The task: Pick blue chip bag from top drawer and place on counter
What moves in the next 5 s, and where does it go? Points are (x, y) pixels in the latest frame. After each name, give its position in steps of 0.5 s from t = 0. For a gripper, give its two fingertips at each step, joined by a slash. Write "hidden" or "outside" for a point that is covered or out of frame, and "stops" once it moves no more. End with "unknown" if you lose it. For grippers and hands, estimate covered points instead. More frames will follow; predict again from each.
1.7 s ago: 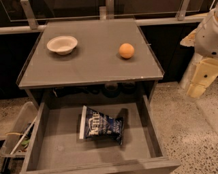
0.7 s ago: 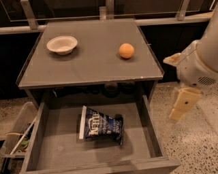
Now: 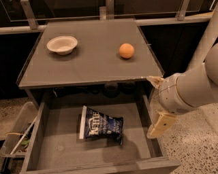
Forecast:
robot gripper: (147, 78)/(149, 137) (141, 82)/(142, 138) (134, 86)/(134, 139) (128, 90)/(127, 141) (122, 97)/(121, 145) (117, 103)/(115, 149) (115, 106)/(112, 149) (115, 107)/(111, 147) (114, 111)/(110, 141) (112, 116)/(109, 134) (112, 117)/(109, 132)

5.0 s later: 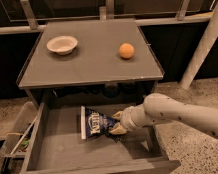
blue chip bag: (100, 124) (99, 124) (96, 122) (92, 119) (88, 116) (90, 99) (92, 83) (92, 82) (95, 72) (99, 59) (102, 49)
robot gripper: (112, 117)/(109, 132) (111, 117)/(108, 131) (108, 113)/(106, 128) (104, 107)/(103, 123) (100, 102)/(101, 118) (104, 85)/(104, 102) (107, 68)/(108, 86) (107, 67)/(108, 86) (110, 61)/(109, 79) (114, 53)/(110, 69) (116, 45)/(112, 60)

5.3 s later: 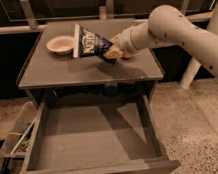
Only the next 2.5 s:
blue chip bag: (94, 45) (89, 43) (87, 44) (87, 46) (87, 48) (86, 50)
robot gripper: (109, 42)/(104, 56) (103, 42)/(98, 55) (101, 42)/(96, 55) (101, 44)/(96, 57) (101, 45)/(96, 58) (105, 38)/(96, 66)

